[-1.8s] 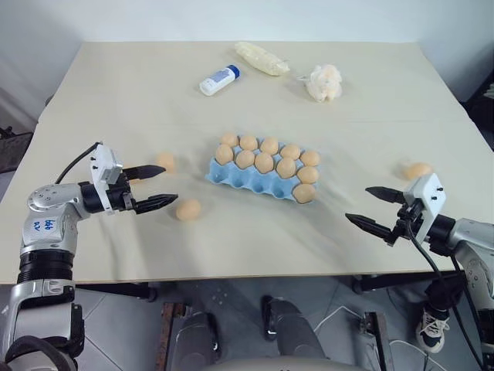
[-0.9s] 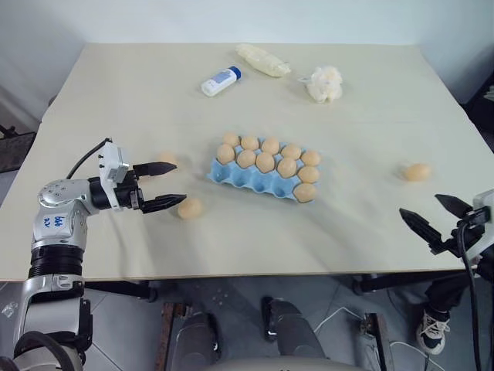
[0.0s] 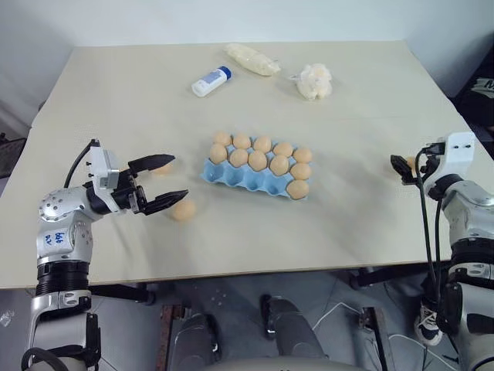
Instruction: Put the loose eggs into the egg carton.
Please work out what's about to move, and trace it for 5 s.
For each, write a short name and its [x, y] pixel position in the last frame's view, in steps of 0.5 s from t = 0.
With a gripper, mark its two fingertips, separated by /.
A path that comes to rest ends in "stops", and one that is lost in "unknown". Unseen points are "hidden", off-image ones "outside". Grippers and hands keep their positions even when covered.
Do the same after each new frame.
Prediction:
brown egg: [409, 164] [398, 162] [389, 146] [342, 138] [299, 145] [275, 158] [260, 173] [258, 179] stops
brown egg: [123, 177] [115, 180] [111, 182] [113, 181] [116, 180] [119, 178] [121, 177] stops
brown egg: [161, 164] [152, 166] [149, 167] [150, 167] [153, 166] [157, 165] [159, 163] stops
left gripper: [175, 158]/[188, 191] [169, 165]/[182, 198] [160, 165]/[174, 198] [150, 152]/[169, 184] [147, 151]/[167, 183] [152, 167]/[169, 200] [156, 175]/[169, 209] [157, 176]/[169, 209] [157, 173]/[170, 207] [157, 171]/[170, 204] [157, 169]/[171, 202]
right gripper: [427, 148]/[391, 155] [411, 152]/[384, 160] [401, 142]/[376, 149] [352, 135]/[329, 145] [307, 142]/[289, 154] [283, 155]/[267, 170] [275, 164]/[260, 187] [272, 163]/[256, 192] [263, 162]/[247, 191] [258, 169]/[249, 187] [257, 172]/[250, 183]

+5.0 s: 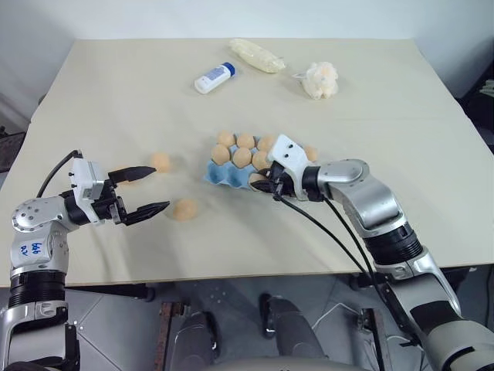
brown egg: [259, 181] [278, 178] [283, 182] [283, 186] [285, 186] [285, 186] [285, 186] [286, 187] stops
brown egg: [184, 209] [186, 209] [186, 209] [188, 209] [192, 208] [193, 208] [194, 207] [194, 202] [210, 175] [249, 154] [260, 170]
brown egg: [123, 175] [123, 175] [123, 175] [128, 173] [133, 172] [134, 172] [135, 172] [135, 171] [138, 170] stops
brown egg: [161, 162] [161, 162] [162, 161] [165, 160] [169, 160] [169, 161] [170, 161] [171, 161] [174, 160] stops
left gripper: [157, 169]/[171, 202] [157, 169]/[172, 202] [157, 168]/[172, 201] [140, 163]/[160, 194] [118, 169]/[152, 190] [143, 179]/[175, 196] [168, 189]/[199, 201] [188, 189]/[211, 198] [215, 162]/[229, 172] [260, 139]/[272, 154] [266, 145]/[281, 167]
right gripper: [257, 172]/[250, 183] [278, 168]/[270, 180] [287, 163]/[274, 186] [299, 169]/[289, 203] [322, 174]/[321, 216] [319, 176]/[319, 216] [316, 177]/[318, 217] [317, 178]/[318, 217] [322, 176]/[320, 215] [326, 174]/[322, 213] [328, 175]/[322, 214]

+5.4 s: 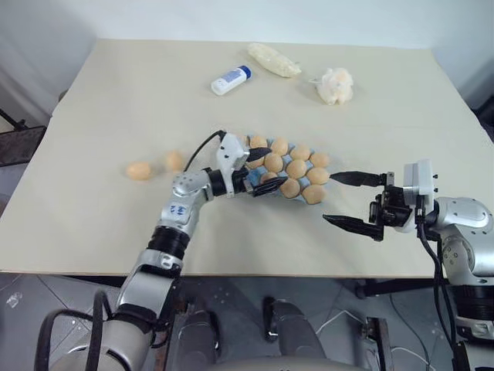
brown egg: [139, 171] [139, 170] [142, 170] [134, 174] [131, 169] [177, 146] [231, 142] [244, 169] [245, 175] stops
left gripper: [272, 150]/[288, 178] [192, 157]/[216, 176] [112, 158]/[145, 168] [117, 157]/[147, 165] [134, 157]/[154, 163] [188, 134]/[201, 143] [246, 131]/[256, 145] [250, 141]/[263, 160] [194, 118]/[220, 139] [127, 152]/[159, 163] [124, 168]/[155, 177]
right gripper: [330, 176]/[323, 216] [328, 169]/[323, 210] [325, 163]/[322, 203] [323, 165]/[321, 204] [326, 168]/[323, 207] [329, 167]/[325, 206] [332, 169]/[325, 208] [334, 171]/[324, 210] [333, 167]/[324, 206] [330, 163]/[323, 203] [327, 163]/[322, 202]

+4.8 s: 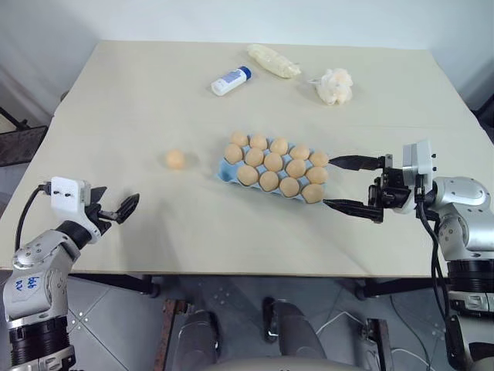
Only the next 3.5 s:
brown egg: [175, 160] [171, 162] [172, 153] [220, 141] [227, 158] [222, 170] stops
left gripper: [107, 187]/[139, 194] [151, 139]/[178, 151] [164, 149]/[184, 155] [215, 136]/[230, 148] [225, 147]/[239, 165] [210, 119]/[231, 142] [160, 146]/[179, 169] [154, 158]/[171, 181]
right gripper: [328, 161]/[323, 201] [326, 165]/[321, 204] [330, 169]/[323, 207] [331, 169]/[323, 206] [335, 171]/[325, 208] [336, 167]/[326, 205] [339, 165]/[330, 202] [340, 165]/[331, 202]

